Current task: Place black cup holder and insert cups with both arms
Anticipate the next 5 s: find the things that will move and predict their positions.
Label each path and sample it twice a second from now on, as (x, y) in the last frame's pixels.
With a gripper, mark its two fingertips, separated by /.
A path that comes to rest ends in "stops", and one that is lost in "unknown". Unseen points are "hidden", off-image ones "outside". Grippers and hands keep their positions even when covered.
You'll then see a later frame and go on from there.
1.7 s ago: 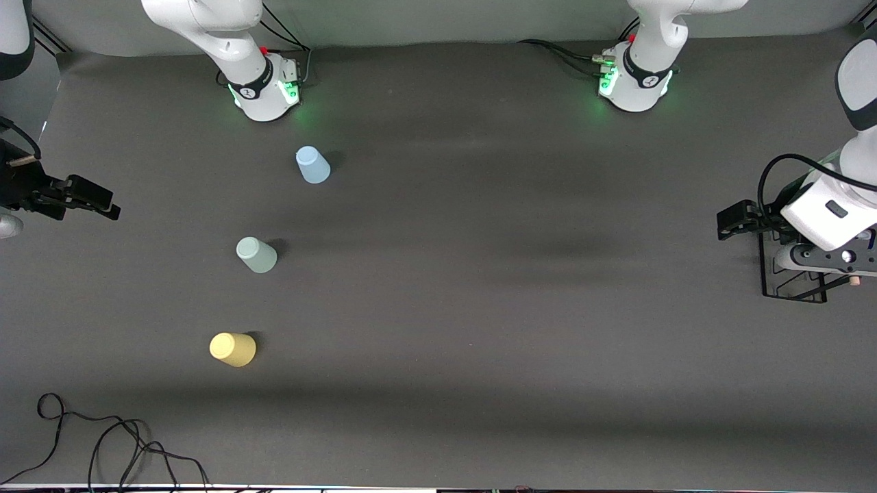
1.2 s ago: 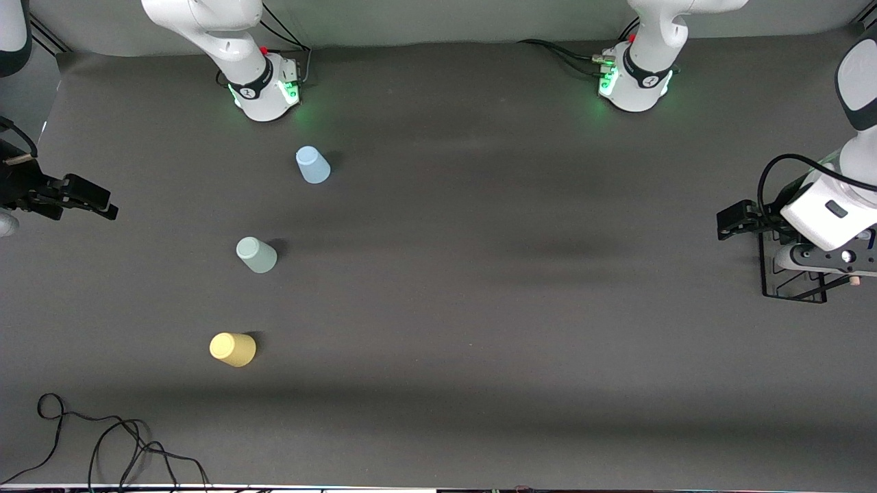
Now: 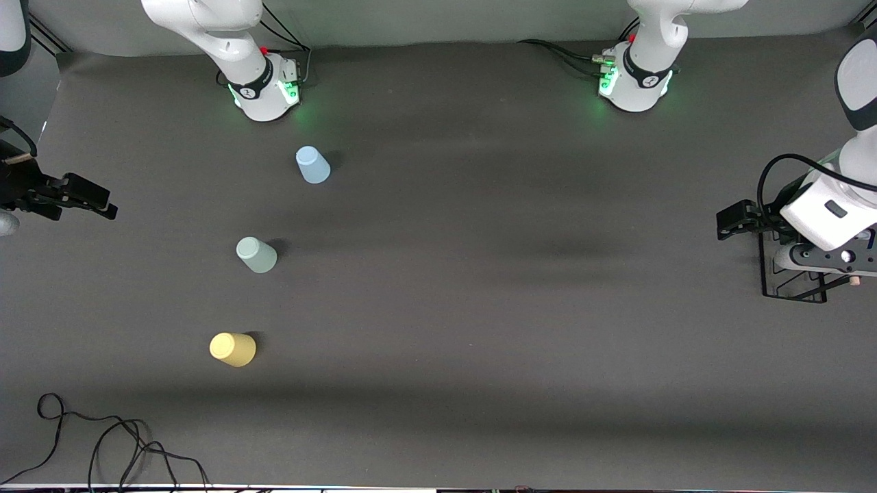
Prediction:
black wire cup holder with wooden handle: (811, 245) (811, 245) (811, 245) (811, 245) (811, 245) (811, 245) (814, 247) (813, 248) (787, 245) (683, 251) (564, 249)
robot's left gripper: (722, 235)/(779, 239) (722, 235)/(779, 239) (770, 232)/(829, 240) (851, 222)/outside (860, 236)/outside (840, 242)/outside (839, 243)/(865, 250) (842, 245)/(850, 247) (815, 245)/(823, 246) (707, 257)/(715, 257) (565, 251)/(573, 250)

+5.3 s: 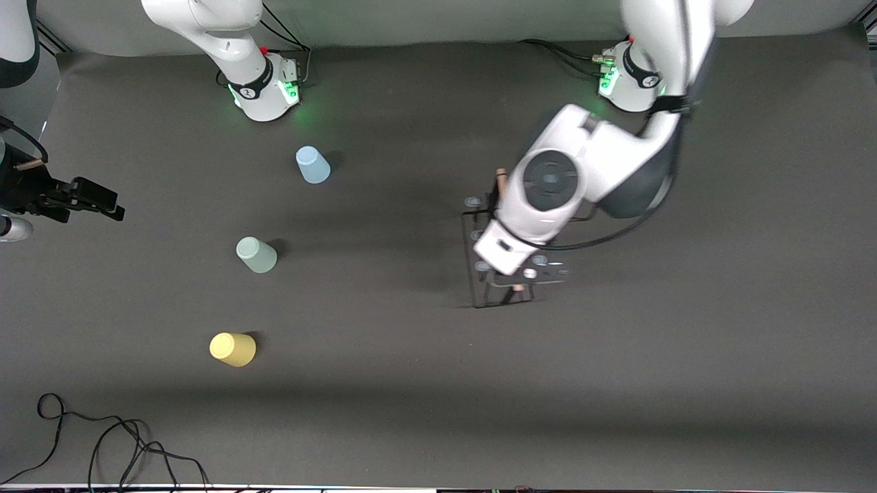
black wire cup holder with wooden handle: (502, 246) (448, 242) (419, 243) stops
pale green cup: (256, 255) (256, 255) (256, 255) (256, 255) (256, 255) (255, 256) (253, 258) (221, 232) (269, 198) (355, 185) (380, 194)
robot's left gripper: (506, 247)/(514, 246) (434, 234)/(442, 234) (411, 230)/(432, 230) (497, 231)/(546, 231) (671, 211)/(727, 216) (754, 215)/(812, 219) (736, 214)/(792, 219) (737, 206)/(793, 211) stops
robot's right gripper: (70, 218)/(121, 216) (73, 218)/(123, 216) (123, 195)/(171, 190) (154, 194)/(200, 189) (208, 239)/(245, 236) (232, 253)/(266, 250) (240, 254)/(263, 253) (198, 234)/(226, 232) (242, 186)/(271, 195) (350, 166)/(369, 187) (368, 181)/(384, 203)

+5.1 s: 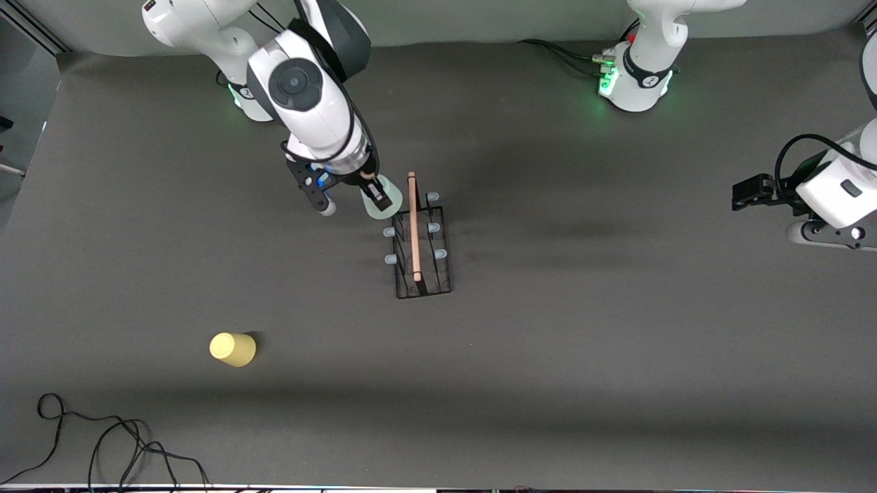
pale green cup: (381, 196) (388, 204) (391, 214) stops
yellow cup: (233, 349) (233, 349) (233, 349) (233, 349) (233, 349) (233, 349) (233, 349) (233, 349) (227, 349) (194, 320) (245, 278)
robot's right gripper: (369, 182)/(384, 204) (376, 189)/(391, 209) (379, 192)/(398, 218) (366, 180)/(388, 214) (276, 221)/(310, 248) (149, 295)/(191, 303) (168, 335)/(209, 337) (198, 350)/(235, 352) (209, 350)/(235, 351) (176, 330)/(205, 333) (209, 271)/(238, 285)

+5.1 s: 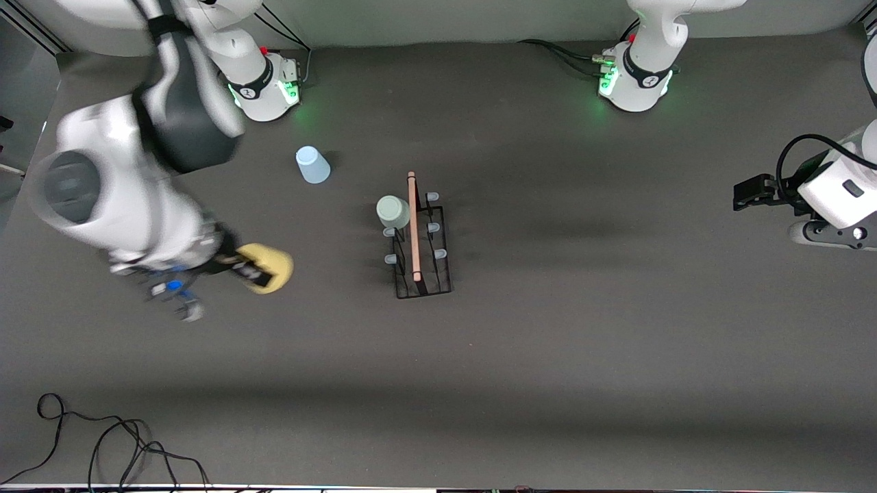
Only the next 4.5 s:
yellow cup: (265, 267) (362, 239) (385, 260) (392, 266) stops
robot's right gripper: (243, 259)/(269, 277) (352, 220)/(370, 246) (371, 245)/(387, 270) (379, 251)/(394, 274) (381, 254)/(399, 284) (371, 218)/(397, 254) (276, 197)/(321, 220) (136, 212)/(186, 220) (68, 215)/(118, 214) (66, 217)/(119, 214)

